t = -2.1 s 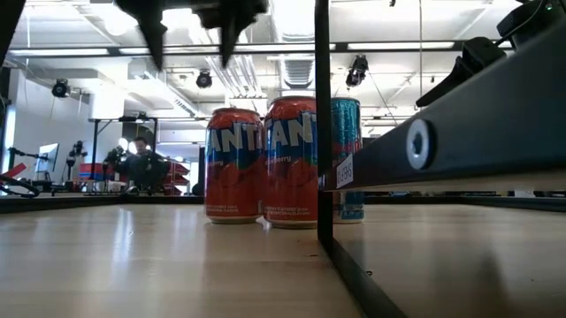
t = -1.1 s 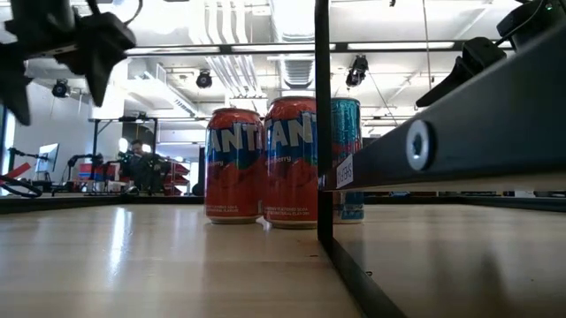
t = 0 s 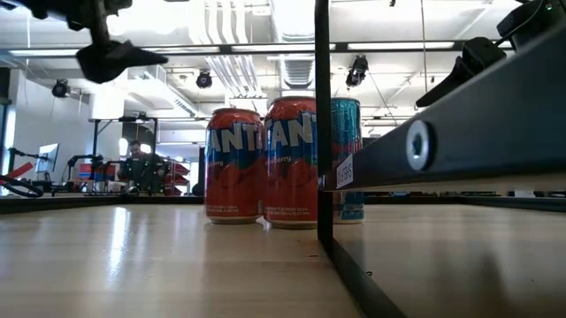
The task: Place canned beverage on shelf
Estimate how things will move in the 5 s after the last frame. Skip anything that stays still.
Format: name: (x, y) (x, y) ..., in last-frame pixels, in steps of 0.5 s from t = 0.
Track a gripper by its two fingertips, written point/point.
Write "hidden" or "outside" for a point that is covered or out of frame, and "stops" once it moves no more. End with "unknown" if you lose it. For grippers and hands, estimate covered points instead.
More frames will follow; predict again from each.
robot's left gripper: (168, 56)/outside (151, 64)/(126, 13) (140, 57)/(114, 30) (141, 61)/(115, 36) stops
robot's right gripper: (417, 115)/(422, 150) (417, 115)/(422, 150) (417, 117)/(423, 151) (417, 117)/(423, 152) (417, 117)/(423, 152) (415, 125)/(425, 155) (414, 133)/(436, 153) (419, 131)/(446, 155) (424, 118)/(471, 142) (412, 113)/(473, 125) (372, 99)/(431, 111)

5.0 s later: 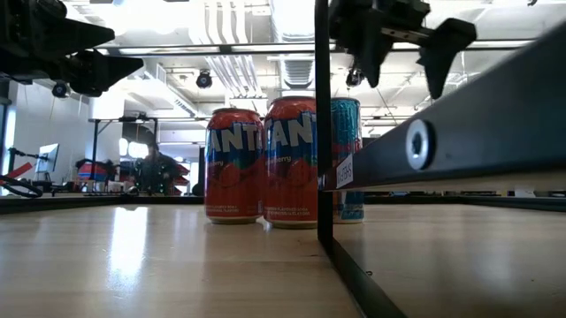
slim blue Red Bull can: (340, 161) (340, 161) (340, 161) (340, 161) (340, 161) (340, 161) (352, 158) (370, 139) (432, 61) (496, 19) hidden
robot's right gripper: (372, 99)/(431, 111) (326, 88)/(384, 104) (316, 118)/(372, 127) (308, 121)/(365, 130) (304, 112)/(361, 121) (303, 140)/(364, 141) (321, 143)/(364, 141) (341, 120)/(379, 118) (414, 71)/(460, 69) (494, 3)/(564, 0) outside

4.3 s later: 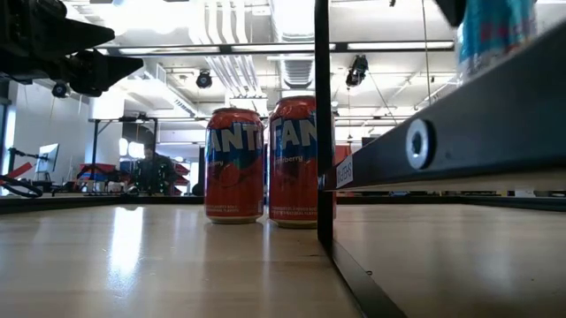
robot's right gripper: (465, 39)/(523, 35) outside outside outside outside outside outside outside outside outside (313, 64)/(349, 79)

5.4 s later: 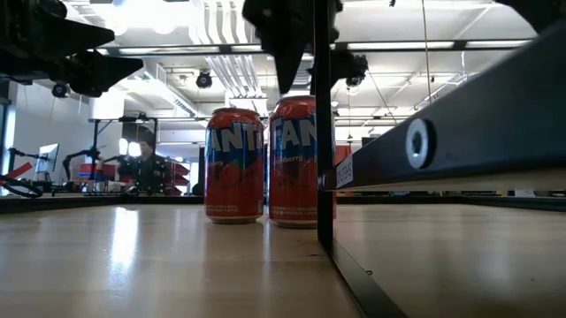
slim blue Red Bull can: hidden (285, 165) (285, 165) (317, 164) (352, 152) (394, 123) (452, 67) (536, 14) hidden hidden hidden
robot's right gripper: (284, 103)/(310, 119) (272, 130)/(297, 139) (268, 130)/(295, 139) (278, 133)/(307, 139) (320, 128)/(356, 125) (368, 103)/(410, 97) (417, 51)/(472, 46) outside outside outside outside

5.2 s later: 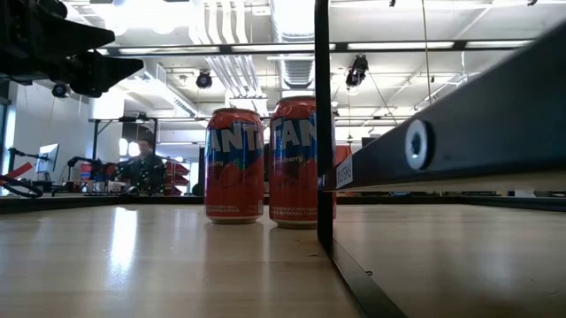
red strawberry Fanta can: (302, 163) (302, 163) (302, 163) (302, 163) (302, 163) (302, 163) (301, 163) (300, 163) (302, 163) (339, 126) (401, 65)
robot's right gripper: outside outside outside outside outside/(487, 2) (306, 54)/(362, 80) (266, 87)/(322, 115) (266, 119)/(323, 138) (264, 150)/(322, 162) (289, 135)/(341, 142) (347, 47)/(402, 58)

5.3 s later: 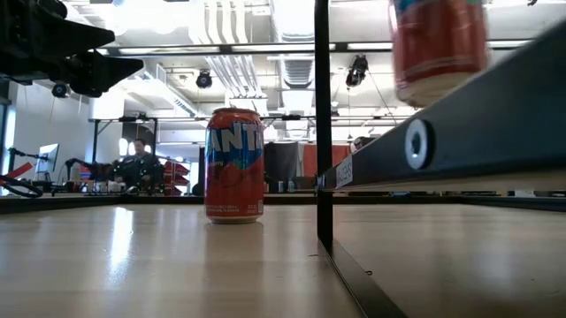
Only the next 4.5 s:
red strawberry Fanta can: (438, 28) (511, 6) (562, 2) stops
robot's right gripper: (398, 13)/(461, 27) outside outside outside outside outside outside outside outside outside

